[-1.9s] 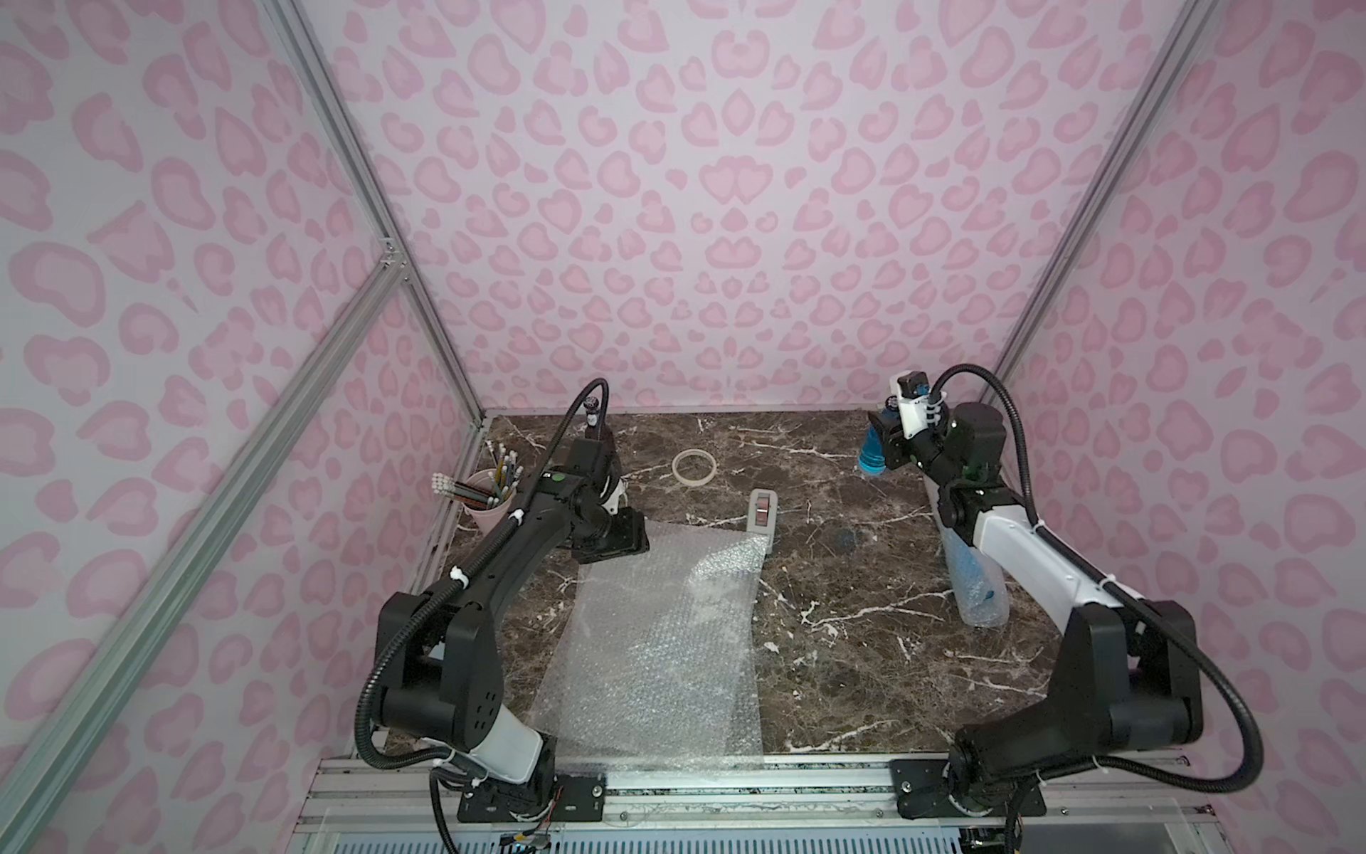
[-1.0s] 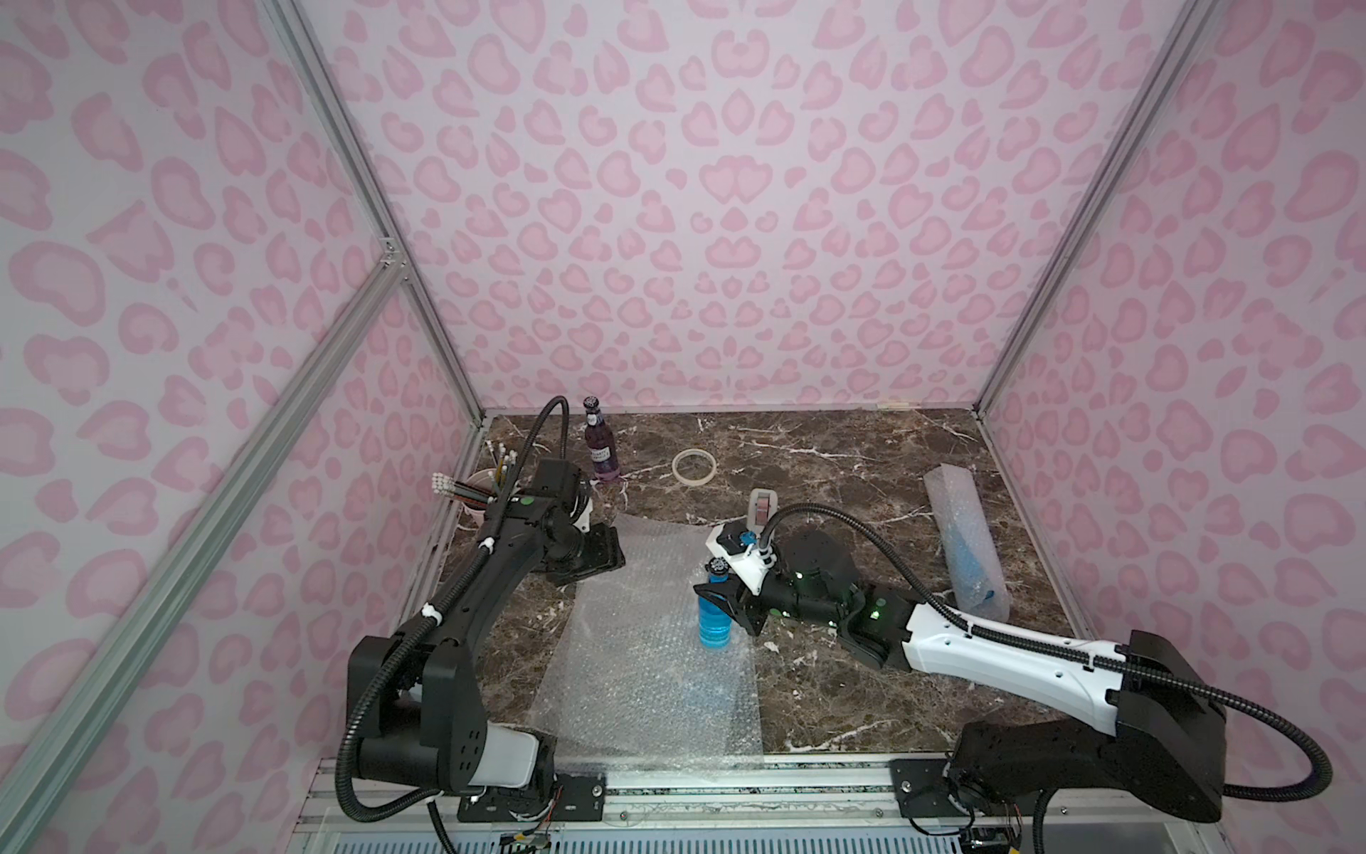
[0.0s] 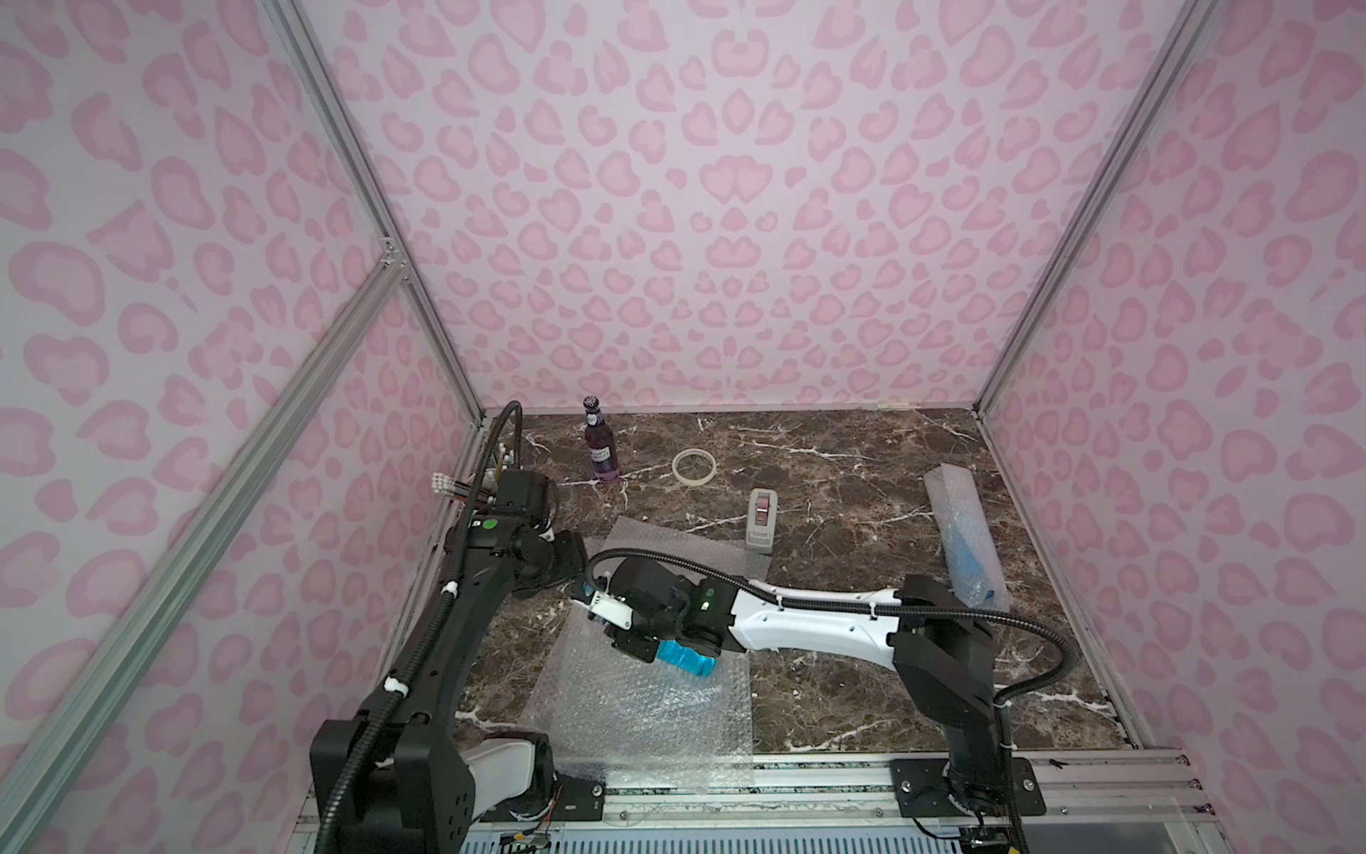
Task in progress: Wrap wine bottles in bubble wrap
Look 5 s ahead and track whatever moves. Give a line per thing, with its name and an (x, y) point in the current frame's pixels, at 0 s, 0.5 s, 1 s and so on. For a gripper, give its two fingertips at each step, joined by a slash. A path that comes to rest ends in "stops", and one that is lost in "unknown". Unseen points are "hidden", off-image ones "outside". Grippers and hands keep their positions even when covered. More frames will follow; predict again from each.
bubble wrap sheet: (651, 645) (651, 645) (651, 645) (650, 645) (648, 645) (648, 645) (653, 634) (658, 623) (664, 611) (666, 604) (666, 600)
robot's left gripper: (548, 580)/(585, 565) (532, 607)/(569, 585) (537, 624)/(574, 602) (564, 615)/(599, 595) (573, 615)/(608, 596) (573, 609)/(608, 591) (564, 588)/(601, 571) (560, 589)/(598, 574) (558, 635)/(589, 622) (596, 619)/(621, 609) (588, 621)/(613, 614)
robot's right gripper: (607, 631)/(614, 614) (599, 649)/(608, 625) (634, 676)/(642, 640) (631, 760)/(631, 719) (628, 747)/(628, 725) (634, 719)/(634, 718) (649, 667)/(649, 667) (665, 629)/(665, 628) (670, 623)/(671, 618) (674, 618)/(680, 602) (712, 588)/(725, 562)

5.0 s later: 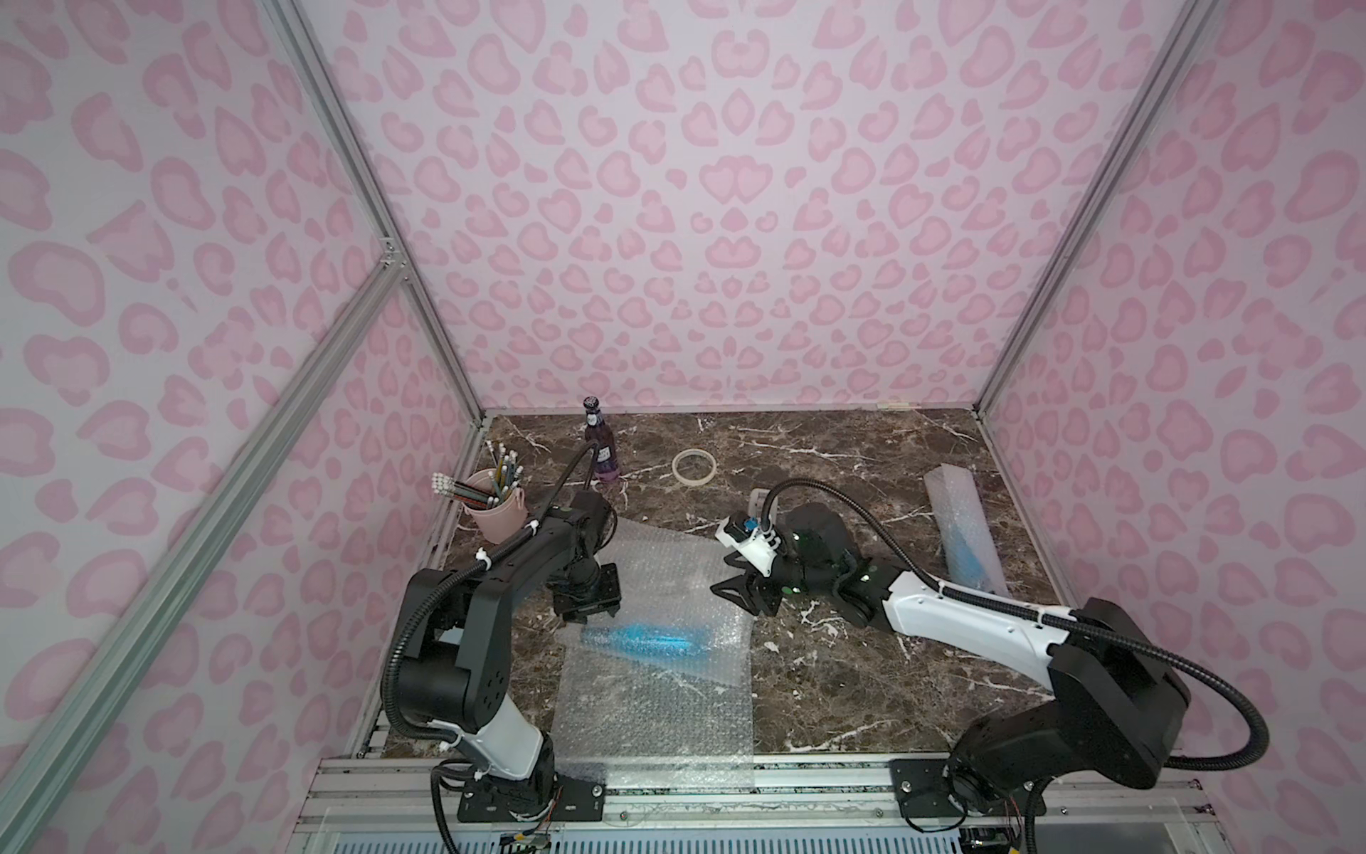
blue glass bottle: (645, 638) (645, 640) (645, 641) (645, 644) (645, 651) (649, 664) (657, 664) stops
robot's left gripper: (588, 621)/(613, 614) (592, 616)/(618, 611) (589, 591)/(620, 586) (587, 566)/(618, 573) (592, 594)/(618, 611) (613, 654)/(625, 691) (642, 652)/(643, 695) (664, 645)/(662, 683) (672, 648)/(669, 681) (666, 643)/(666, 676) (658, 640)/(661, 671)
robot's right gripper: (712, 588)/(725, 562) (674, 642)/(682, 602) (676, 663)/(683, 624) (680, 678)/(685, 640) (671, 679)/(673, 649) (682, 678)/(681, 653) (689, 680)/(688, 657) (693, 678)/(691, 657) (705, 683)/(702, 647) (721, 657)/(725, 624) (751, 652)/(759, 601)

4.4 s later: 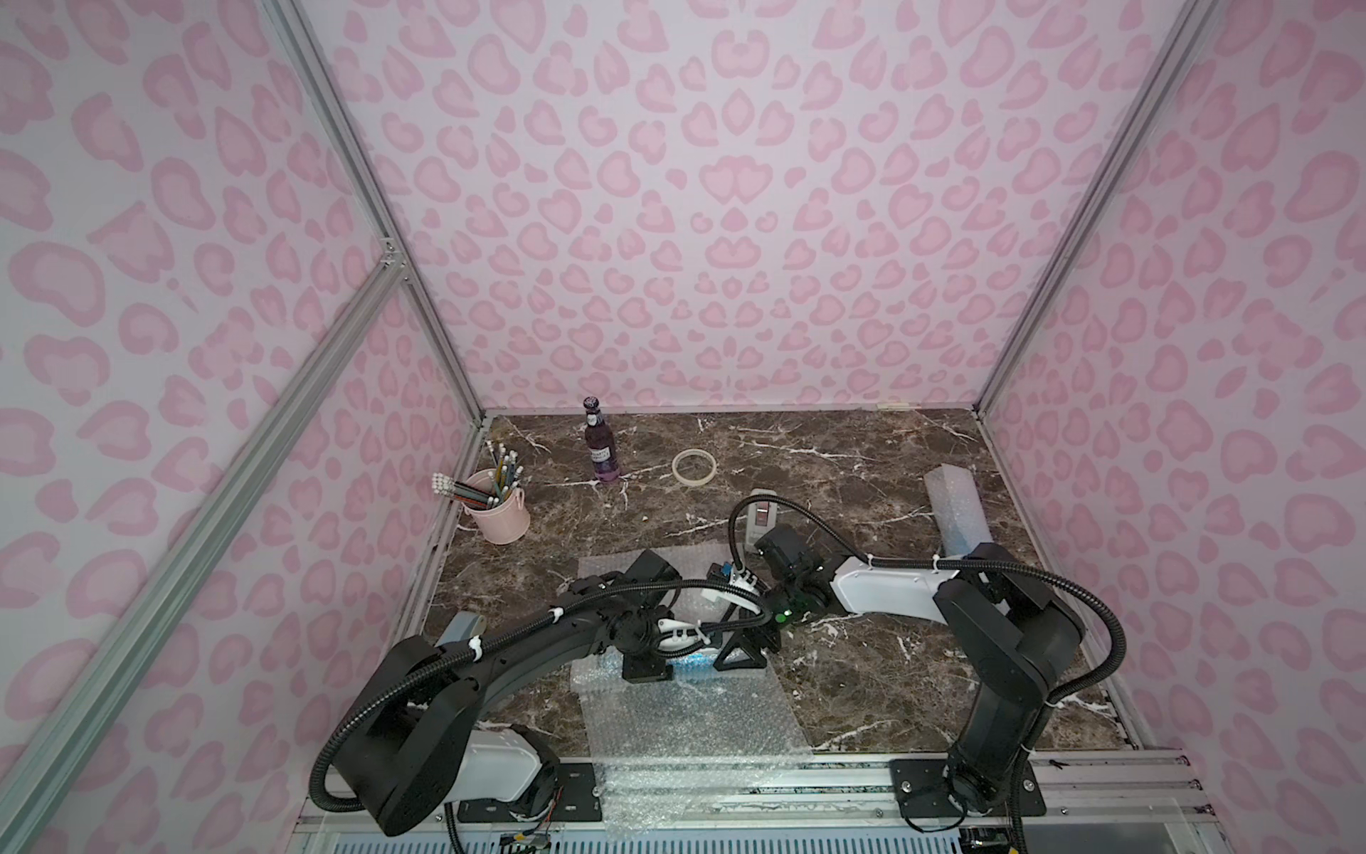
blue glass bottle: (670, 662) (665, 657) (660, 652) (655, 647) (653, 645) (647, 647) (642, 645) (653, 643) (672, 660) (672, 653) (672, 647)
robot's left gripper: (669, 643)/(668, 677) (658, 640)/(661, 672) (653, 637)/(660, 666) (651, 636)/(658, 665) (652, 621)/(662, 661) (620, 611)/(635, 661) (609, 610)/(627, 660) (624, 600)/(639, 651) (649, 601)/(658, 653) (656, 647)/(652, 705) (674, 631)/(663, 684)
robot's right gripper: (716, 665)/(719, 631) (750, 646)/(759, 602) (722, 679)/(723, 618) (694, 675)/(687, 625) (690, 662)/(681, 617) (682, 651)/(675, 607) (674, 642)/(668, 618) (712, 643)/(707, 614) (740, 663)/(737, 634) (713, 673)/(711, 646) (703, 669)/(702, 650)

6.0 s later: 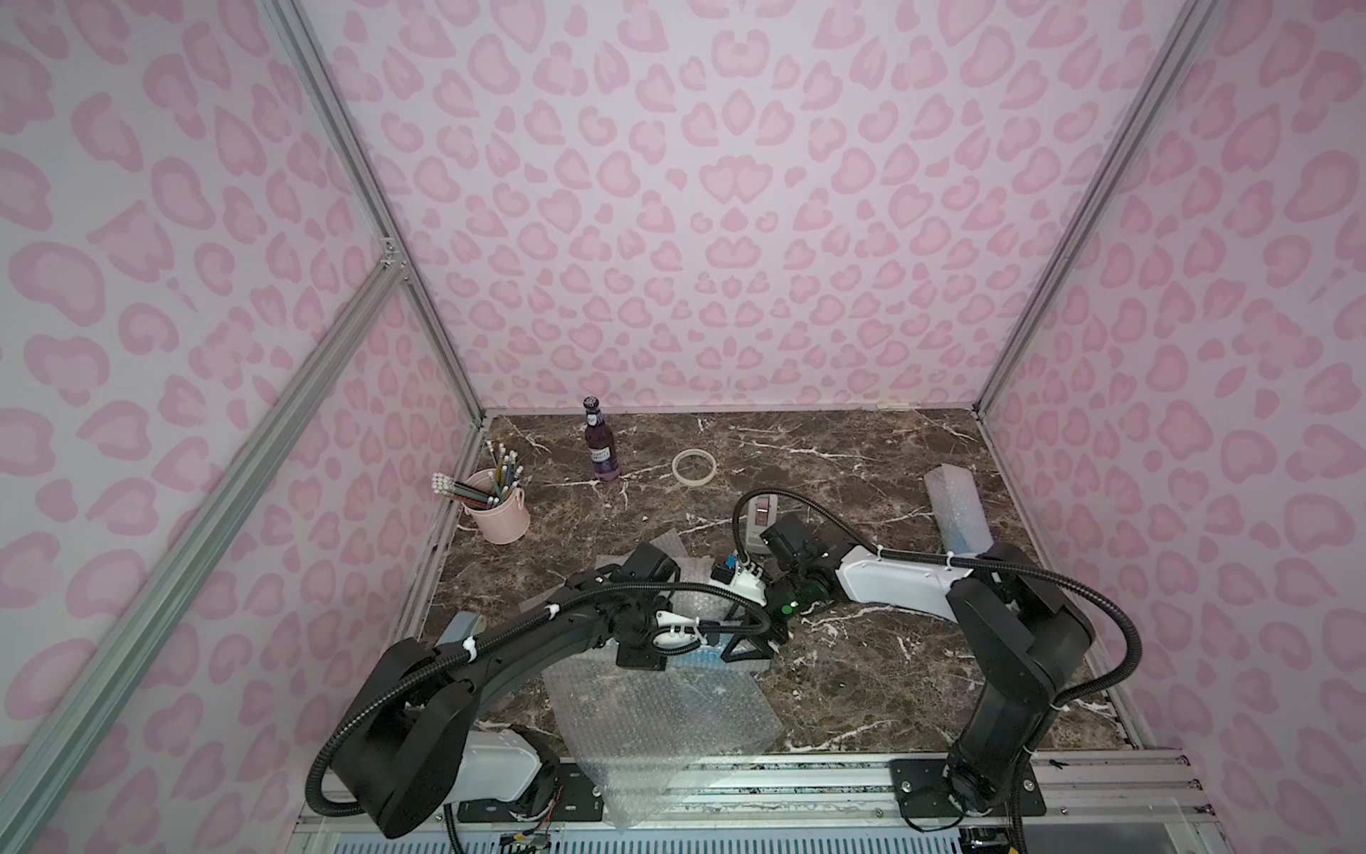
blue glass bottle: (681, 645) (681, 634) (681, 643) (673, 637) (666, 630) (660, 624) stops
robot's left gripper: (666, 629)/(662, 662) (672, 629)/(674, 656) (678, 640)/(681, 661) (678, 639)/(682, 660) (673, 608)/(677, 641) (625, 612)/(636, 659) (648, 628)/(645, 678) (666, 596)/(659, 639) (662, 594)/(657, 629) (663, 589)/(662, 628) (678, 527)/(696, 564)
robot's right gripper: (723, 659)/(725, 626) (749, 659)/(754, 608) (715, 671)/(714, 621) (706, 649)/(703, 610) (704, 643)/(700, 613) (701, 634)/(700, 607) (682, 634)/(685, 618) (679, 634)/(682, 621) (688, 623)/(696, 601) (729, 597)/(740, 576) (774, 531)/(798, 518)

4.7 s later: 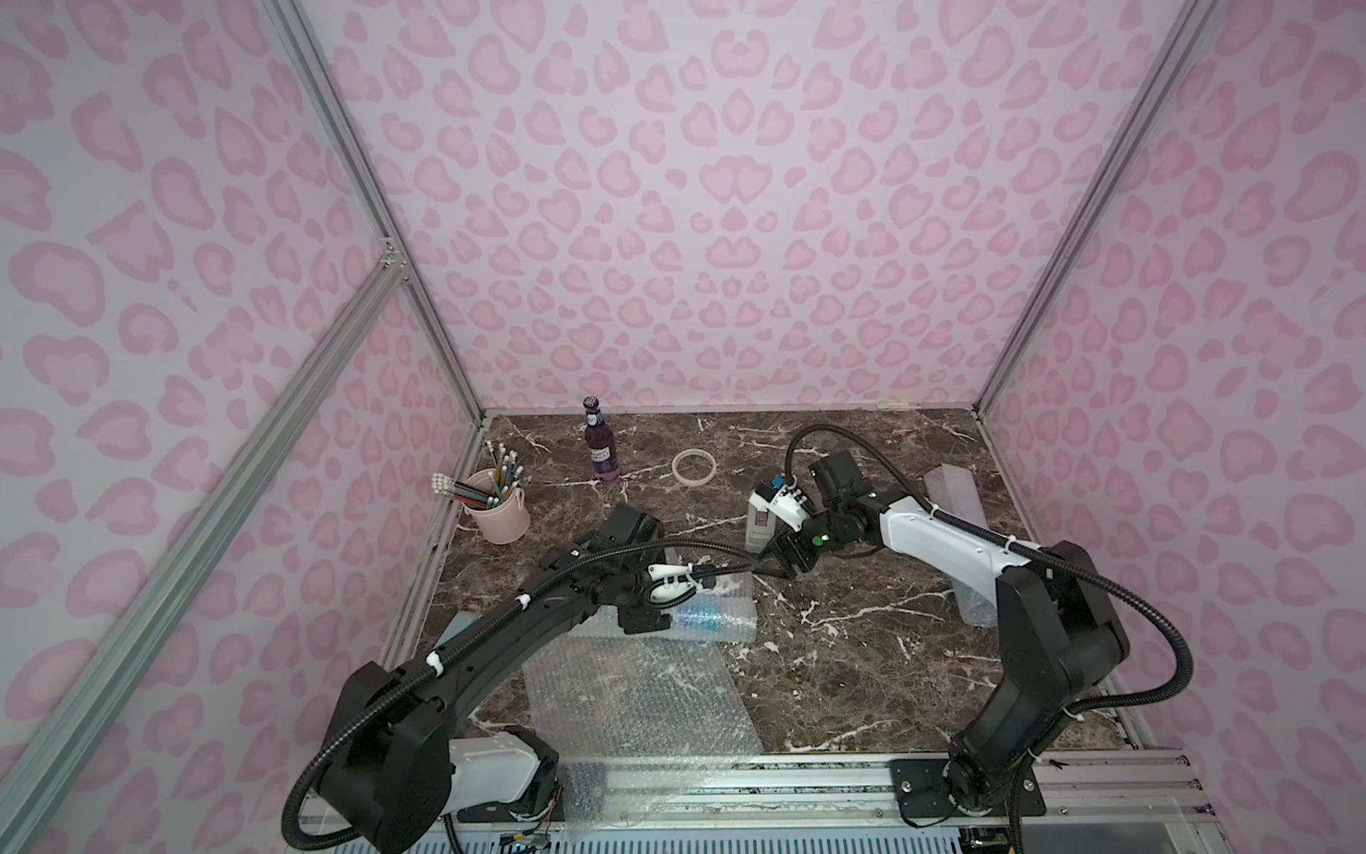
robot's left gripper: (665, 573)/(669, 618) (692, 509)/(717, 532) (739, 523)/(760, 524) (752, 529)/(770, 526) (763, 528)/(774, 526) (763, 528)/(769, 527) (766, 523)/(767, 523) (764, 552)/(765, 552) (753, 572)/(754, 572) (753, 541)/(754, 541) (677, 526)/(678, 526)
robot's right gripper: (751, 570)/(767, 549) (780, 522)/(804, 512) (780, 523)/(798, 521) (773, 531)/(788, 530) (771, 534)/(784, 533) (769, 534)/(782, 533) (769, 534)/(780, 533) (768, 534)/(779, 533) (769, 534)/(779, 533) (777, 525)/(797, 521) (708, 561)/(729, 536)

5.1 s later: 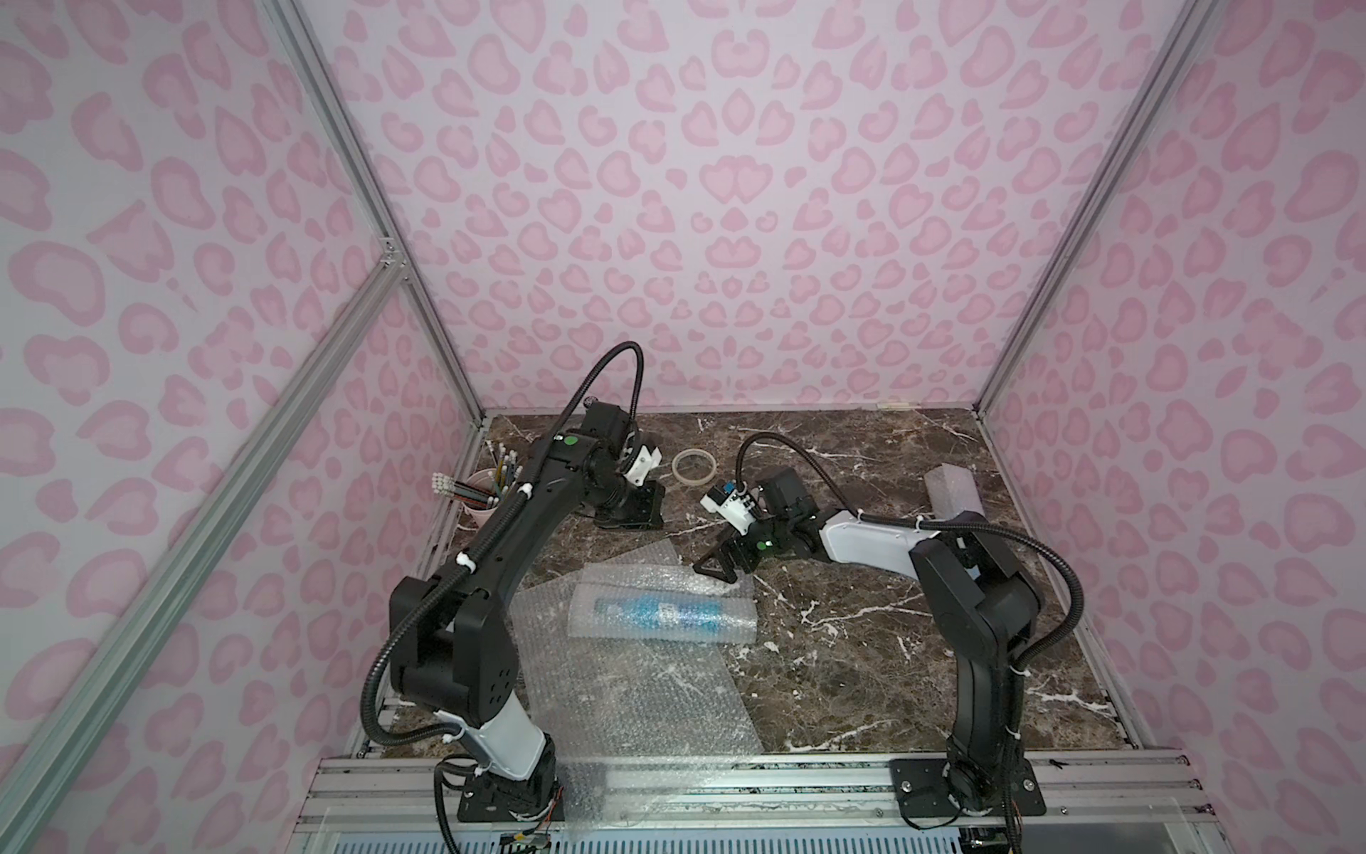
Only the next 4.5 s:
robot's left gripper: (662, 527)/(663, 527) (642, 551)/(643, 551) (641, 555)/(642, 555) (640, 556)/(641, 556) (638, 559)/(639, 559) (636, 561)/(637, 561) (637, 569)/(637, 569) (652, 603)/(653, 603) (660, 606)/(661, 606) (659, 619)/(660, 619)
robot's right gripper: (696, 567)/(717, 540) (671, 588)/(681, 563) (680, 608)/(685, 586) (685, 621)/(691, 594) (686, 641)/(692, 606) (686, 646)/(694, 608) (686, 642)/(691, 615) stops

